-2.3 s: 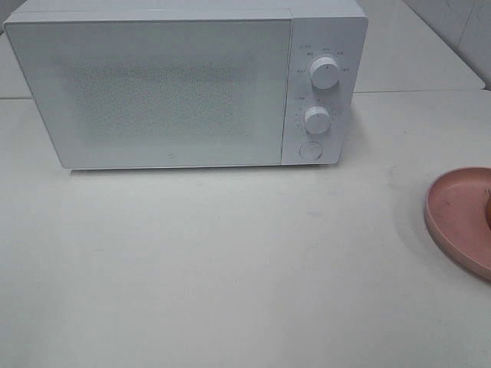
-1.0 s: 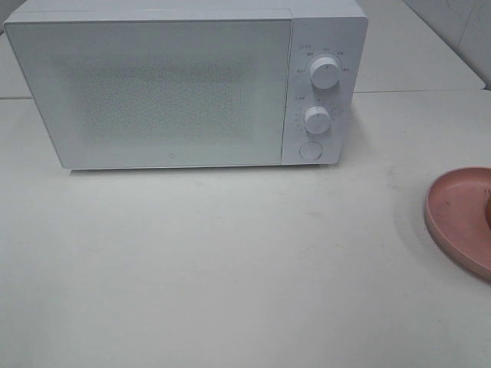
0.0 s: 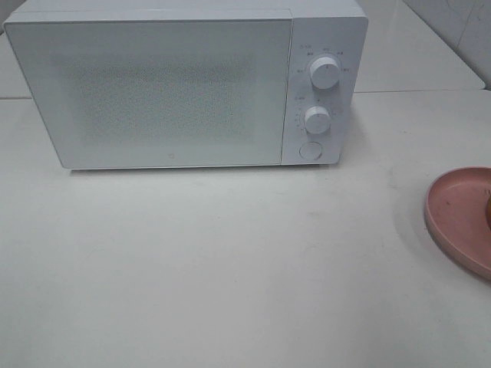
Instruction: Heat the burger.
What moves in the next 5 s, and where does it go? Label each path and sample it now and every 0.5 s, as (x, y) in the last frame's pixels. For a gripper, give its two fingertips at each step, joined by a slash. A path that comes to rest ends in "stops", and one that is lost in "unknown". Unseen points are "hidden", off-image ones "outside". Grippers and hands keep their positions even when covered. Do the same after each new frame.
black robot gripper: outside outside (457, 91)/(463, 91) (415, 113)/(421, 113) (354, 142)/(359, 142) (344, 151)/(348, 152) (346, 155)/(350, 156) (350, 170)/(352, 174) (355, 183)/(356, 187) (347, 180)/(348, 184) (331, 166)/(332, 171)

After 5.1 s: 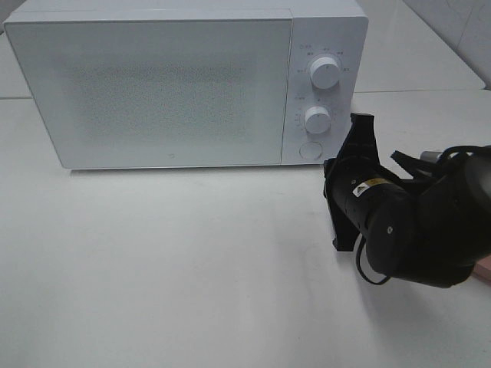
white microwave door: (157, 94) (157, 94) (157, 94) (157, 94) (157, 94) (156, 99) (149, 112) (117, 142) (92, 166) stops
black robot gripper: (328, 163)/(328, 168) (320, 157)/(321, 161) (312, 151)/(313, 155) (309, 148)/(310, 152) (308, 148)/(309, 152) (307, 148)/(308, 152) (307, 148)/(308, 152) (307, 148)/(308, 152) (307, 148)/(308, 152) (309, 147)/(309, 151) (314, 148)/(315, 152)

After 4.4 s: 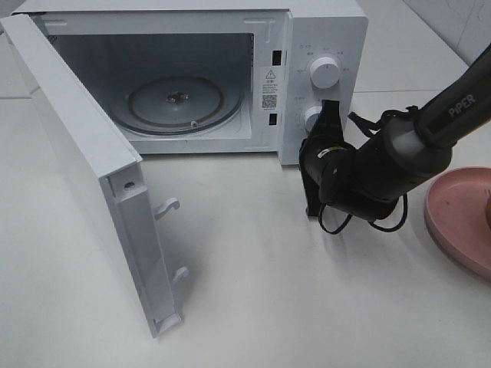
black robot gripper: (308, 147)/(308, 151) (313, 146)/(314, 149) (318, 156)/(319, 160) (315, 174)/(317, 178) (343, 209)/(347, 211) (373, 218)/(378, 220) (401, 220)/(407, 222) (413, 216)/(467, 203) (411, 220)/(483, 203) (401, 233)/(468, 216) (400, 238)/(462, 223)

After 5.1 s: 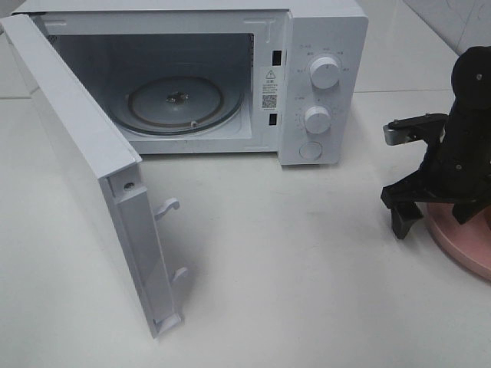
pink plate: (489, 226) (489, 226) (489, 226) (489, 226) (489, 223) (489, 214) (489, 198) (489, 194) (489, 209) (489, 221) (468, 222)
burger: (489, 205) (489, 205) (489, 205) (489, 204) (489, 200) (489, 192) hidden hidden (489, 182) (489, 189) hidden
black robot gripper: (400, 238)/(462, 224) (410, 241)/(455, 230) (421, 241)/(448, 233) (429, 240)/(443, 233) (432, 240)/(445, 231) (435, 233)/(447, 224) (444, 219)/(454, 209) (446, 220)/(457, 211) (444, 242)/(455, 232) (438, 265)/(448, 254) (426, 272)/(433, 262)

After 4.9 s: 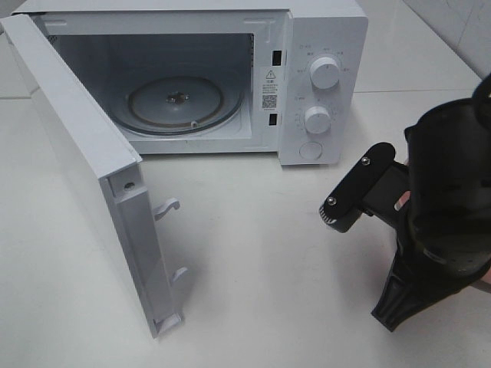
pink plate: (477, 225) (432, 209) (385, 195) (338, 189) (317, 184) (296, 180) (278, 176) (275, 193) (269, 186) (253, 169) (238, 157)
burger: hidden hidden (391, 154) (338, 147) (311, 143) (284, 138) (262, 136) (258, 157) (253, 146) (239, 128) (226, 116)
black robot gripper: (430, 274)/(437, 263) (412, 267)/(416, 257) (392, 259)/(394, 249) (367, 246)/(368, 236) (355, 237)/(356, 227) (343, 228)/(345, 219) (335, 219)/(336, 210) (343, 223)/(345, 214) (340, 215)/(342, 206) (324, 198)/(327, 189) (308, 184)/(310, 175)

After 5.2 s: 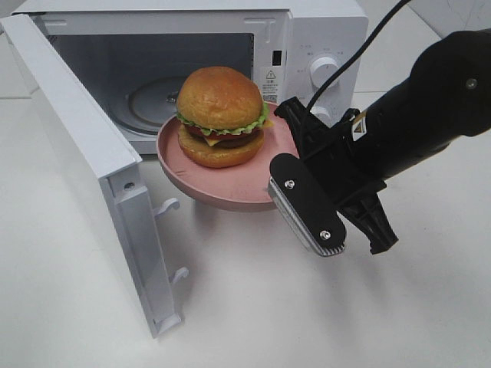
pink plate: (233, 156) (213, 140) (194, 139) (182, 134) (172, 121) (168, 111) (162, 107) (162, 105) (162, 104) (163, 103) (162, 100)
burger: (222, 117) (205, 103) (186, 106) (176, 103) (168, 88) (164, 78) (158, 75) (157, 74) (158, 73) stops
black robot gripper: (300, 182)/(302, 173) (274, 163)/(276, 155) (249, 159)/(251, 151) (230, 153)/(233, 145) (214, 139)/(216, 131) (204, 128)/(206, 121) (195, 123)/(197, 115) (193, 121)/(196, 114) (193, 121)/(196, 113) (193, 120)/(196, 112) (189, 117)/(193, 108)

